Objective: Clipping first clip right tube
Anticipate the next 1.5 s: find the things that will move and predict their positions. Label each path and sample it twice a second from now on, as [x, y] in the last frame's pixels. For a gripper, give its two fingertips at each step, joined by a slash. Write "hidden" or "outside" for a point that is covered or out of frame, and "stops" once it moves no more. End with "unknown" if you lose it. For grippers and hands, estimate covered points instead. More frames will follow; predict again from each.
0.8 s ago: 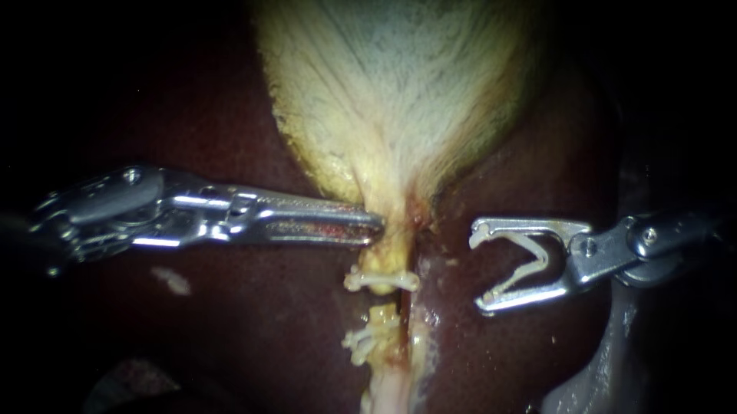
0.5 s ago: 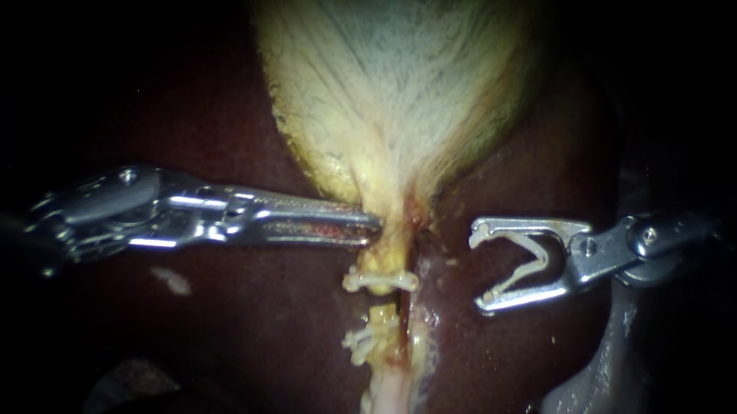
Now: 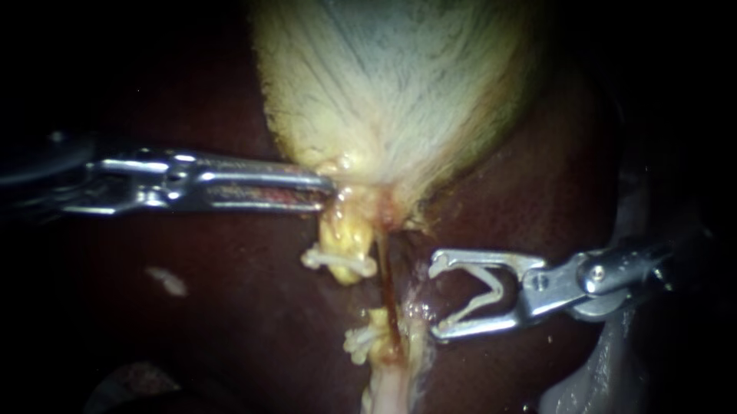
white surgical clip: [468, 293] [421, 311] [406, 340] [402, 349]
right gripper: [433, 255]/[435, 337] [390, 276]/[388, 353] [374, 308]/[376, 380] [366, 337]/[371, 366]

